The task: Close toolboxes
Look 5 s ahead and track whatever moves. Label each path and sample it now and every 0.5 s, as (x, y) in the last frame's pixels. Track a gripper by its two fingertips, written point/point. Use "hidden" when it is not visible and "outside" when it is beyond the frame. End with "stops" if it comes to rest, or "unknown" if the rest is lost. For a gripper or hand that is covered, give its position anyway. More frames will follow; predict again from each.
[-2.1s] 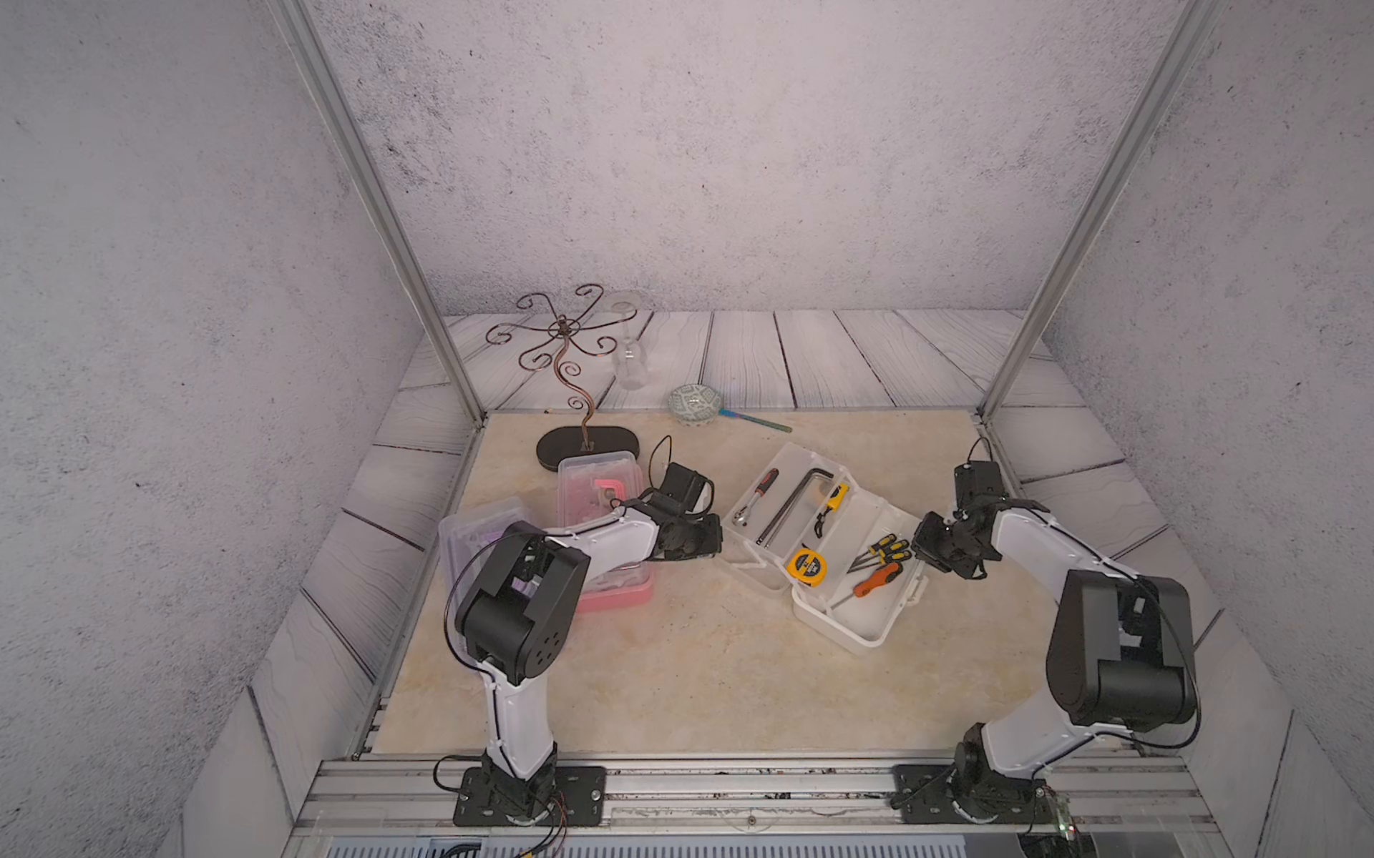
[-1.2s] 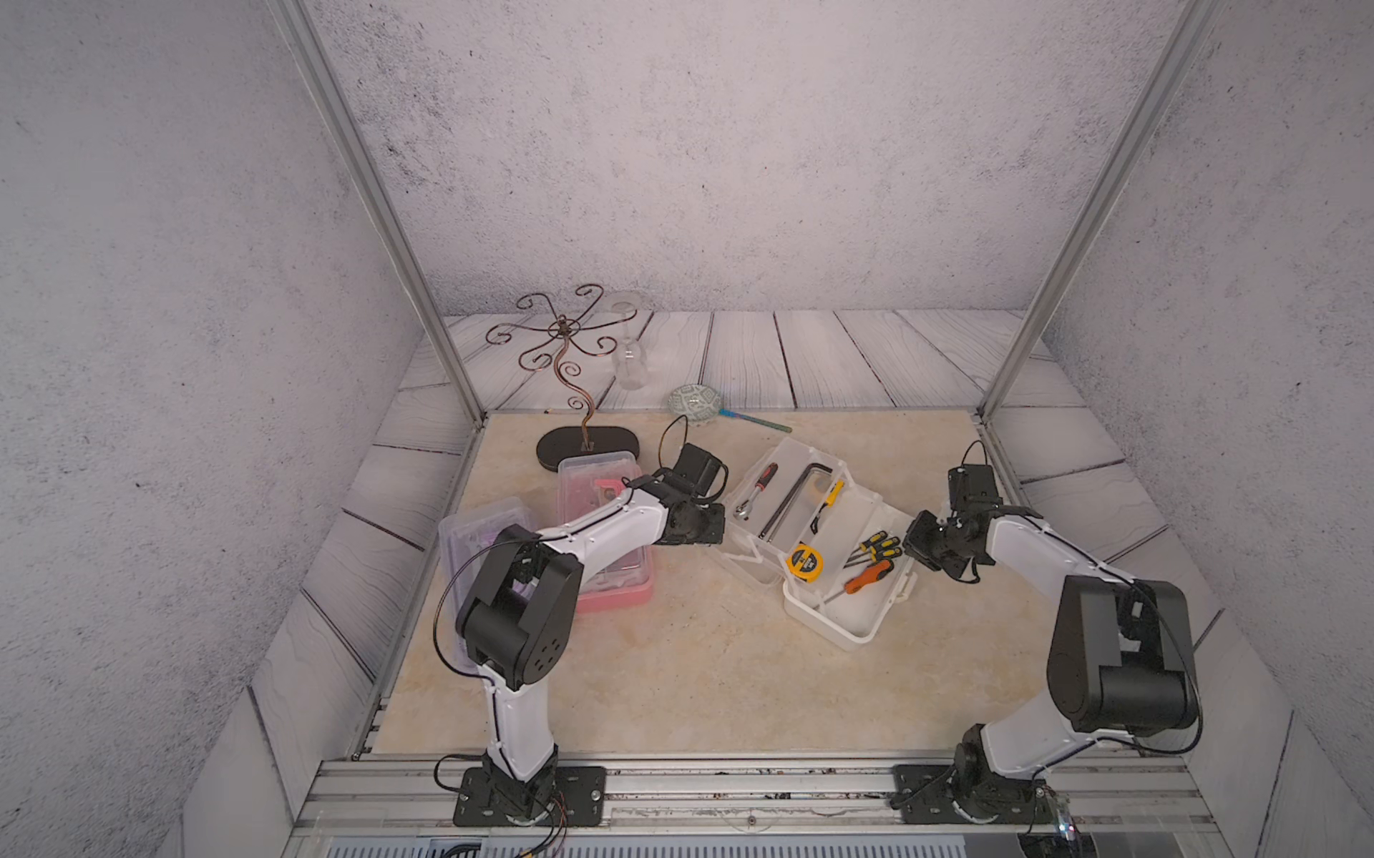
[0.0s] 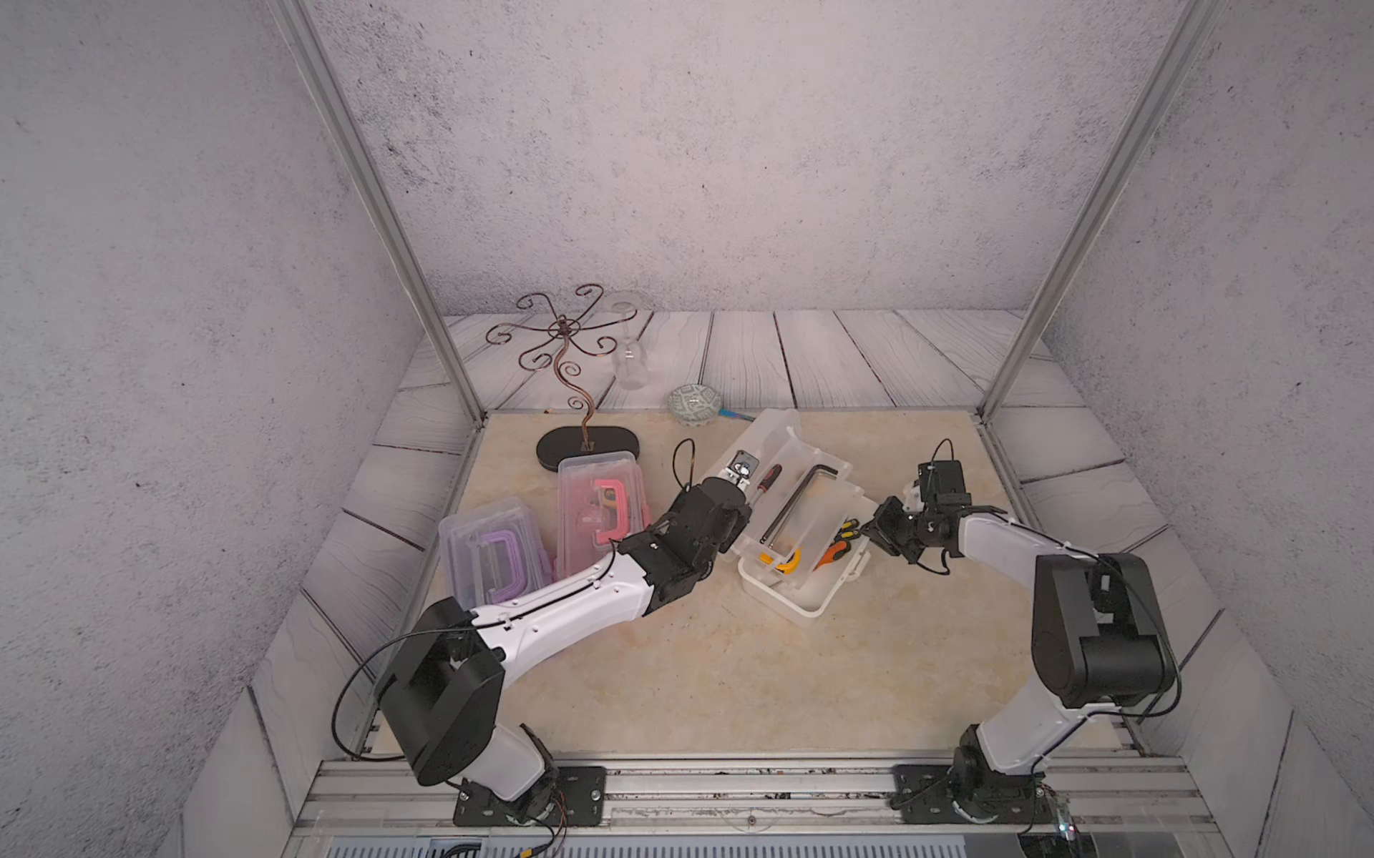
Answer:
translucent white toolbox: (794, 519) (786, 517) (780, 519) (779, 521) (779, 521) (775, 521) (760, 521) (752, 521) (727, 521) stops
robot's left gripper: (716, 489)/(720, 492) (746, 501)/(749, 504) (768, 520)/(790, 546) (767, 511)/(798, 541) (720, 458)/(769, 476) (709, 461)/(756, 469) (701, 476)/(745, 479) (718, 477)/(759, 477) (715, 462)/(754, 462) (712, 481)/(750, 480) (708, 484)/(745, 484)
robot's right gripper: (859, 529)/(864, 534) (841, 516)/(847, 524) (827, 511)/(834, 521) (834, 516)/(855, 536) (837, 475)/(868, 495) (810, 465)/(840, 477) (773, 494)/(804, 499) (774, 506)/(801, 511) (729, 537)/(754, 538) (751, 570)/(778, 558) (765, 577)/(793, 559)

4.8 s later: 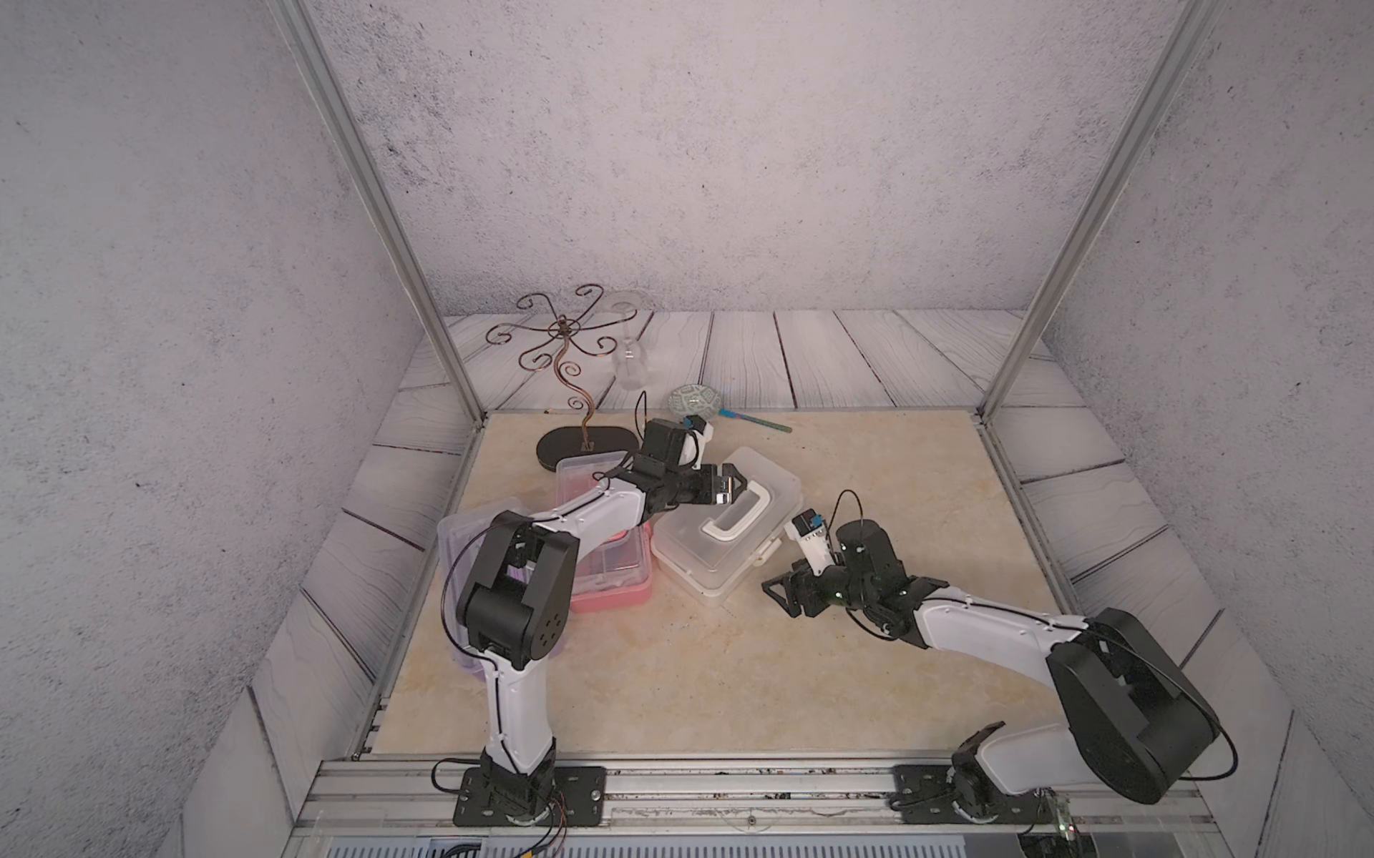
robot's right gripper: (764, 586)/(792, 568) (761, 569)/(786, 551) (762, 565)/(782, 549) (761, 569)/(781, 551) (762, 567)/(779, 552) (762, 567)/(779, 551) (766, 568)/(782, 552) (769, 568)/(786, 551) (768, 562)/(784, 545) (764, 562)/(779, 544) (767, 564)/(793, 540)

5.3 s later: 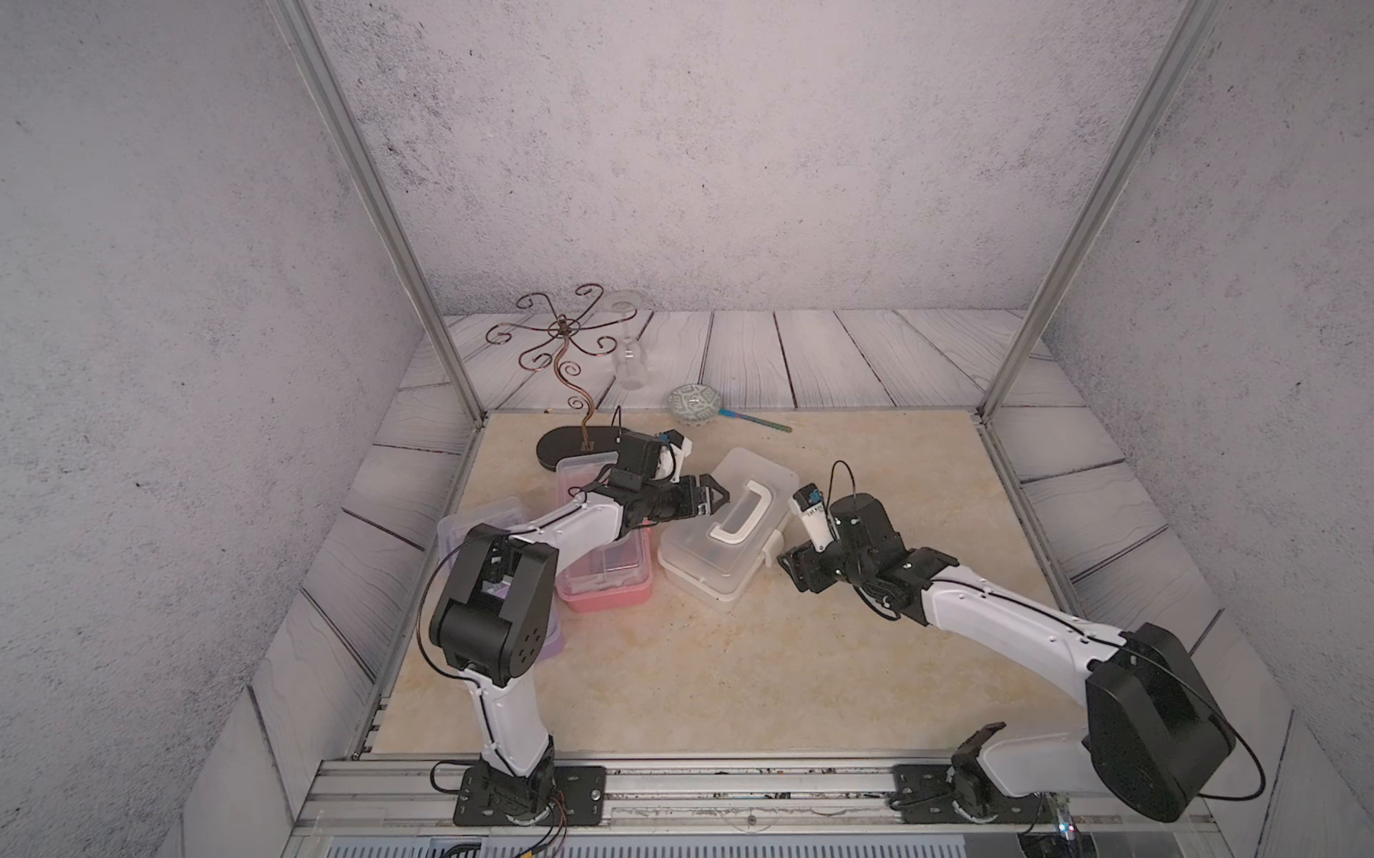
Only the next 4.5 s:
translucent white toolbox: (728, 526) (744, 536) (747, 538) (747, 538) (750, 539) (761, 543) stops
robot's left gripper: (698, 503)/(729, 497) (709, 517)/(738, 508) (712, 519)/(741, 510) (715, 517)/(742, 509) (718, 512)/(744, 502) (723, 521)/(757, 511) (580, 471)/(638, 473) (525, 505)/(581, 502) (522, 506)/(575, 498) (516, 504)/(571, 495)
robot's right gripper: (780, 559)/(812, 540) (770, 528)/(815, 535) (774, 535)/(814, 559) (763, 529)/(795, 555) (764, 528)/(795, 553) (817, 495)/(863, 509) (896, 517)/(953, 522) (913, 524)/(968, 534) stops

